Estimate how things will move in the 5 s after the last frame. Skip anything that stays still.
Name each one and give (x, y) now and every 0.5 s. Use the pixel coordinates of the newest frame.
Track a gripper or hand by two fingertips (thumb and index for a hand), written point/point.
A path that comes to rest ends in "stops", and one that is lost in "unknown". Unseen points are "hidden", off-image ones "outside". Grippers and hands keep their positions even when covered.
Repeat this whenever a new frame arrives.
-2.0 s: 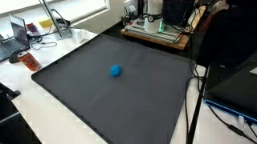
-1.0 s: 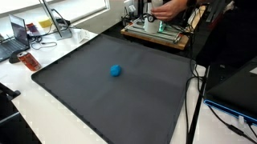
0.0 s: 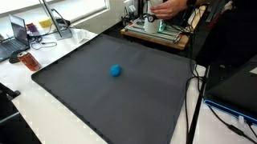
thin wooden stick: hidden hidden hidden hidden hidden hidden (153, 5) (152, 14) (152, 15) (140, 19) (126, 25)
human hand on the left: (153, 6)/(150, 9) (153, 7)/(149, 9) (152, 6)/(148, 8) (151, 6)/(147, 9) (152, 8)/(148, 12) (154, 11)/(149, 17) outside outside outside outside outside
gripper: outside outside outside outside outside outside (144, 4)/(146, 3) (151, 7)/(153, 7) (151, 7)/(153, 8) (142, 9)/(144, 9) (123, 17)/(125, 17)

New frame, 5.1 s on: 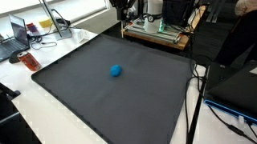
thin wooden stick: (122, 28) (117, 39) (114, 47) (113, 51) (115, 52) (116, 53) (114, 55) (110, 58) (108, 60) (108, 61) (107, 62)
white VR controller: hidden hidden hidden hidden hidden hidden hidden (251, 10) (247, 13) (241, 19) (234, 24)
human hand on the right: outside outside outside outside outside outside outside (251, 6)/(242, 16) (248, 9)/(238, 19) (242, 16)/(231, 24) (236, 22)/(224, 29)
gripper: (120, 20)/(122, 20) (115, 32)/(117, 32) (112, 40)/(115, 41) (112, 43)/(114, 44) (112, 44)/(114, 44) (114, 45)/(116, 45) (113, 49)/(115, 50) (108, 53)/(110, 53) (103, 54)/(104, 54) (103, 55)/(104, 55) (103, 57)/(103, 56)

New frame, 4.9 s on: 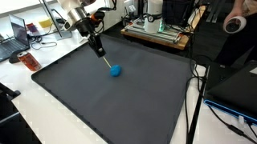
thin wooden stick: (107, 62) (106, 64) (105, 65) (107, 63) (108, 60) (107, 59) (108, 59) (110, 59) (111, 60) (112, 63) (113, 66)
white VR controller: (235, 24) (232, 26) (250, 14) (255, 12) hidden hidden hidden hidden hidden hidden hidden
human hand on the right: (237, 22)/(225, 29) (234, 23)/(223, 29) (252, 11)/(239, 22) (255, 9)/(251, 17) outside outside outside outside outside outside outside
gripper: (103, 56)/(103, 56) (102, 59)/(102, 58) (101, 60)/(101, 60) (103, 57)/(104, 57) (104, 54)/(105, 54) (103, 53)/(104, 53) (102, 52)/(103, 53) (104, 52)/(106, 53) (108, 54)/(110, 55) (109, 59)/(111, 60) (112, 62)/(114, 63)

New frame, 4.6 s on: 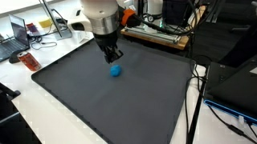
thin wooden stick: (112, 64) (113, 66) (115, 69) (116, 71) (118, 72) (120, 72) (118, 73) (116, 73) (115, 72) (116, 68) (116, 63)
gripper: (110, 59)/(112, 61) (112, 62)/(114, 63) (113, 65)/(115, 67) (115, 67)/(117, 68) (119, 68)/(121, 70) (122, 69)/(123, 71) (121, 69)/(123, 71) (119, 69)/(120, 71) (118, 70)/(119, 72) (117, 67)/(118, 68) (116, 59)/(117, 61)

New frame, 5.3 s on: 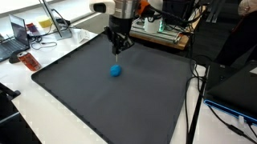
thin wooden stick: (116, 58) (116, 50) (117, 52) (122, 50) (121, 51) (117, 55) (115, 59) (115, 64) (116, 67) stops
gripper: (116, 51)/(117, 53) (114, 43)/(115, 44) (115, 45)/(117, 46) (121, 43)/(123, 44) (120, 44)/(122, 45) (116, 48)/(117, 49) (114, 53)/(115, 54) (113, 58)/(115, 58) (115, 62)/(116, 62) stops

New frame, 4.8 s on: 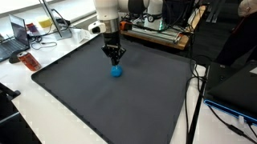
blue dough ball: (116, 71) (117, 68) (119, 65) (120, 61) (120, 56) (119, 47) (119, 40) (120, 36) (120, 33) (116, 36) (114, 39)
thin wooden stick: (116, 70) (117, 66) (119, 62) (120, 57) (120, 52) (119, 42) (119, 34) (120, 31) (120, 28) (116, 31) (114, 33)
gripper: (115, 64)/(117, 64) (116, 60)/(117, 60) (118, 55)/(119, 55) (118, 51)/(120, 52) (117, 45)/(119, 45) (114, 33)/(117, 33) (117, 26)/(119, 26) (118, 25)/(120, 25) (117, 21)/(119, 21) (113, 24)/(116, 24) (112, 26)/(114, 27)

